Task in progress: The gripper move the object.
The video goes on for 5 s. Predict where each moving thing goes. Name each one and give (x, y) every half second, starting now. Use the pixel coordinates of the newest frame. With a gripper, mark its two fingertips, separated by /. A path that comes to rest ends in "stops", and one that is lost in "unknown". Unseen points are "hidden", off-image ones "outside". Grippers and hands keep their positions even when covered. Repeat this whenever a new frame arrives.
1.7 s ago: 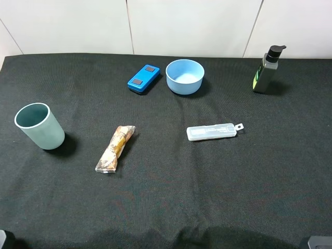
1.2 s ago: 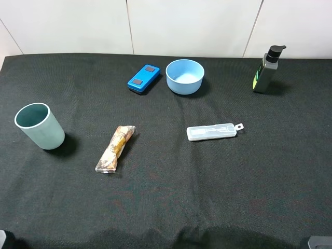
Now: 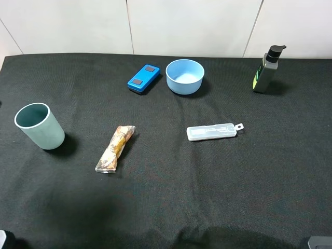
pale teal cup: (40, 126) (40, 126) (40, 126) (40, 126) (40, 126) (41, 126) (45, 125) (45, 124) (40, 117) (45, 89) (57, 65)
black robot gripper: (0, 106)/(1, 103) (29, 118)/(33, 112) (50, 119)/(55, 113) (60, 129)/(57, 120) (71, 140)/(58, 127) (66, 135)/(55, 125) (61, 133)/(57, 127) (58, 130)/(54, 124) (53, 122)/(50, 117) (58, 94)/(55, 88) (71, 69)/(67, 63)

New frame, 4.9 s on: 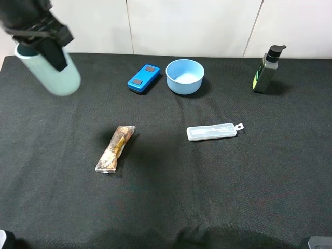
pale teal cup: (48, 66) (103, 58) (157, 50) (193, 70) (224, 91) (247, 118) (257, 133) (258, 135) (257, 133) (260, 136) (263, 139)
black robot gripper: (62, 70)/(59, 64) (117, 63)/(113, 57) (171, 56)/(168, 50) (207, 78)/(203, 72) (236, 102)/(233, 97) (258, 133)/(255, 127) (267, 149)/(264, 143) (267, 151)/(264, 145) (265, 149)/(261, 143) (266, 151)/(259, 140) (270, 152)/(261, 138)

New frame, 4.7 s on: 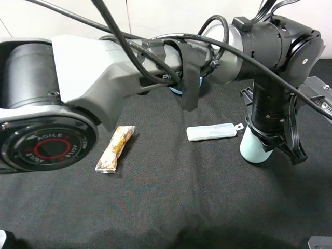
black robot gripper: (267, 152)/(258, 139) (272, 152)/(262, 138) (282, 144)/(273, 129) (296, 126)/(287, 111) (303, 98)/(294, 83) (302, 63)/(293, 48) (302, 28)/(293, 12) outside outside outside (79, 59)/(88, 48)

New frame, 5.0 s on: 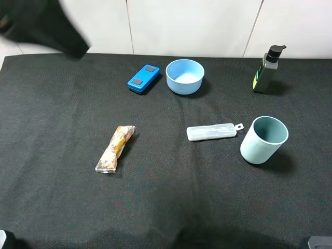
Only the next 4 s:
black robot gripper: (79, 59)/(88, 48) (30, 100)/(39, 86) outside outside outside outside outside outside outside

